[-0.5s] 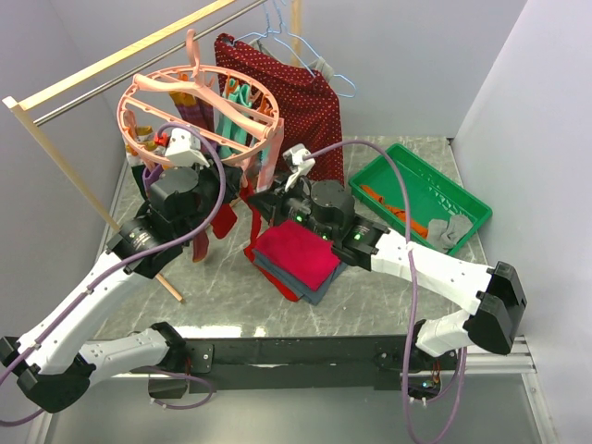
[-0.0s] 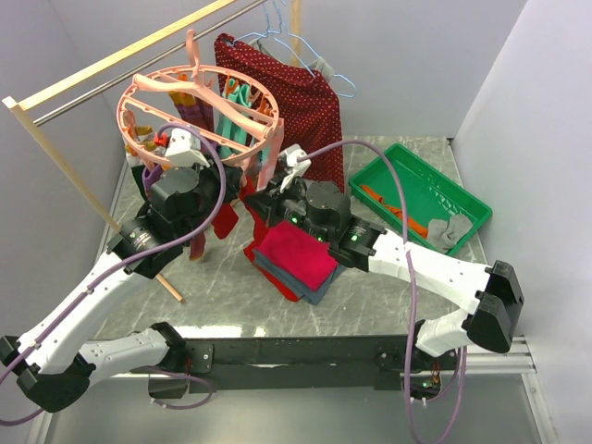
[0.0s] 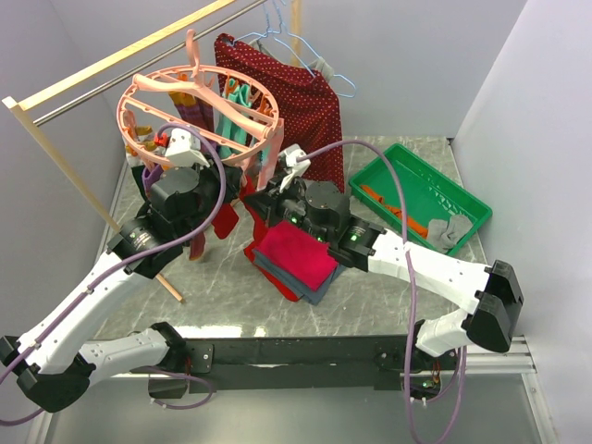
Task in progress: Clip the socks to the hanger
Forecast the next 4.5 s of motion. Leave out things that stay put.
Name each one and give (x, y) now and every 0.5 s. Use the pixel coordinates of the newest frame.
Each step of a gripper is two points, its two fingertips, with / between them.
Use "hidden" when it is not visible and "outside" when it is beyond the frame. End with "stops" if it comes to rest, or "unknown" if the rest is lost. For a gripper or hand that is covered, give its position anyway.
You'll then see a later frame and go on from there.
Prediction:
red sock: (255, 218) (254, 220) (253, 221) (253, 222) (252, 222) (251, 217) (247, 196) (256, 187) (270, 182) (283, 177)
robot's left gripper: (232, 170)/(239, 169) (232, 170)/(239, 169) (233, 170)/(239, 169) (233, 170)/(240, 169) (233, 170)/(239, 169) (232, 171)/(239, 169) (212, 174)/(245, 166) (121, 195)/(155, 184) (85, 234)/(120, 226) (74, 241)/(110, 233)
robot's right gripper: (245, 197)/(245, 197) (246, 198)/(246, 198) (244, 200)/(244, 200) (243, 196)/(243, 196) (243, 194)/(243, 194) (241, 191)/(241, 191) (235, 194)/(256, 182) (340, 178)/(376, 172) (389, 211)/(424, 212) (396, 213)/(431, 216)

